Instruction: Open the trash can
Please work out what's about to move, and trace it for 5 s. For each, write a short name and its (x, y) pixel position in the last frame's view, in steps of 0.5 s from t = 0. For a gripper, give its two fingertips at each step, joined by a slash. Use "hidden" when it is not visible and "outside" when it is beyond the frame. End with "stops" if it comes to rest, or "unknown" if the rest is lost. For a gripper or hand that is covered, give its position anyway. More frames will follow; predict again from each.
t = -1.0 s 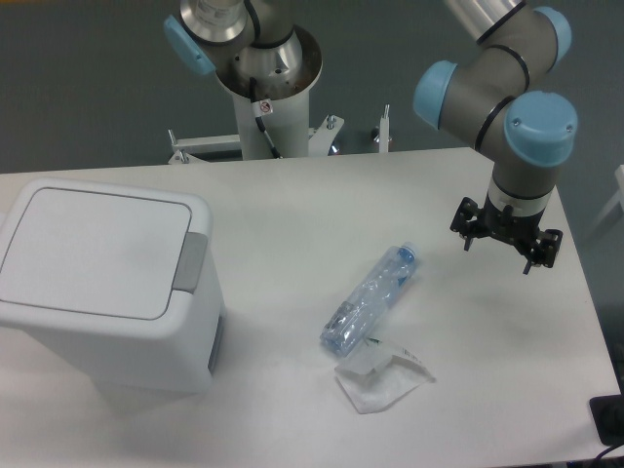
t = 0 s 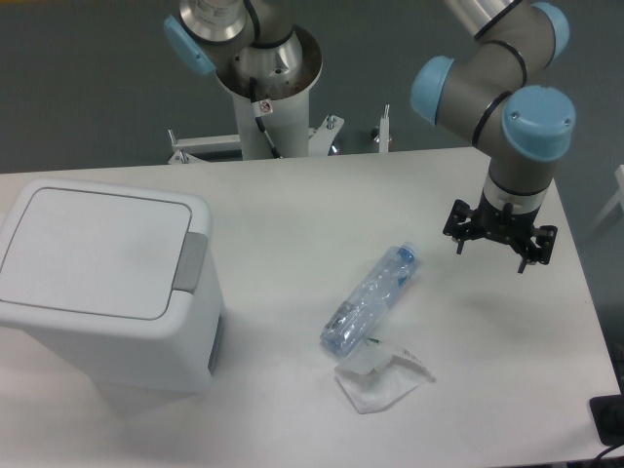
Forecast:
white trash can lid: (95, 253) (95, 253) (95, 253) (95, 253) (95, 253) (95, 253) (95, 253) (81, 242) (27, 204) (14, 203) (14, 203)
gripper: (520, 266)/(464, 249) (498, 281)/(441, 267) (450, 311)/(392, 298) (397, 336)/(337, 326) (334, 310)/(269, 291) (271, 290)/(203, 264) (265, 281)/(197, 255) (264, 290)/(197, 265) (266, 296)/(200, 271) (277, 297)/(210, 272) (367, 300)/(300, 282)

